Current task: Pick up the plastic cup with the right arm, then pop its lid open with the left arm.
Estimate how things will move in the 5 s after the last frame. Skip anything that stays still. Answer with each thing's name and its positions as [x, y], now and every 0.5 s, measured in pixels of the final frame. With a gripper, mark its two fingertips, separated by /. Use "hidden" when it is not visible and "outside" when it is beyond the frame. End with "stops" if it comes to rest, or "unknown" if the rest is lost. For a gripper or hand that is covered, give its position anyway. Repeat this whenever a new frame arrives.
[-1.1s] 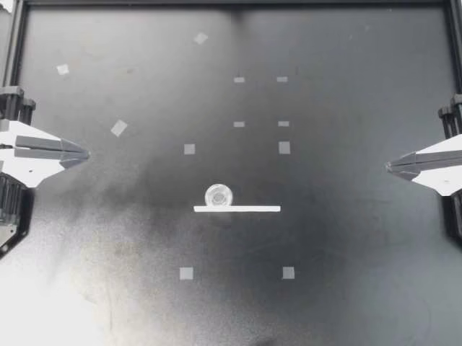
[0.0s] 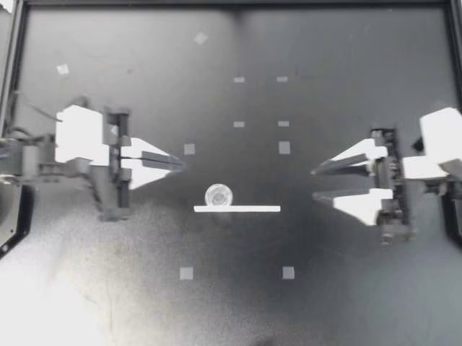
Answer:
clear plastic cup: [219, 196] [219, 196] [219, 196] [219, 196] [219, 197] [219, 198] [219, 199] [228, 196] [250, 188] [245, 196] [238, 199]
clear plastic lid: [219, 195] [219, 195] [219, 195] [219, 195] [218, 196] [213, 197] [212, 198] [222, 196] [246, 187] [242, 195] [235, 199]
robot's left gripper: [177, 165]/[177, 165] [194, 182]/[194, 182] [201, 188]/[201, 188] [205, 191]/[205, 191] [207, 193]/[207, 193] [204, 195]/[204, 195] [204, 195]/[204, 195] [204, 191]/[204, 191] [192, 178]/[194, 186] [209, 191]/[205, 189] [208, 192]/[205, 191]
robot's right gripper: [321, 201]/[319, 162] [259, 223]/[264, 180] [236, 213]/[245, 173] [229, 217]/[238, 177] [224, 220]/[232, 180] [221, 220]/[230, 181] [220, 217]/[226, 189] [227, 214]/[230, 196] [260, 198]/[259, 176] [247, 211]/[244, 189] [242, 213]/[239, 191]

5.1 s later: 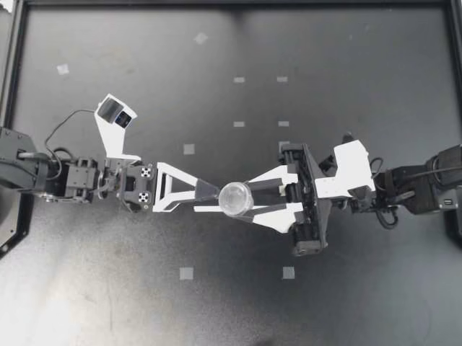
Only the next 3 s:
clear plastic cup: [237, 200] [238, 208] [253, 205] [259, 203] [265, 200] stops
clear plastic lid: [234, 199] [224, 239] [242, 317] stops
robot's left gripper: [210, 192]/[206, 191] [215, 188]/[208, 187] [195, 165]/[188, 195] [163, 155]/[160, 198] stops
robot's right gripper: [242, 213]/[239, 191] [239, 219]/[237, 200] [254, 218]/[251, 197] [266, 213]/[262, 192] stops

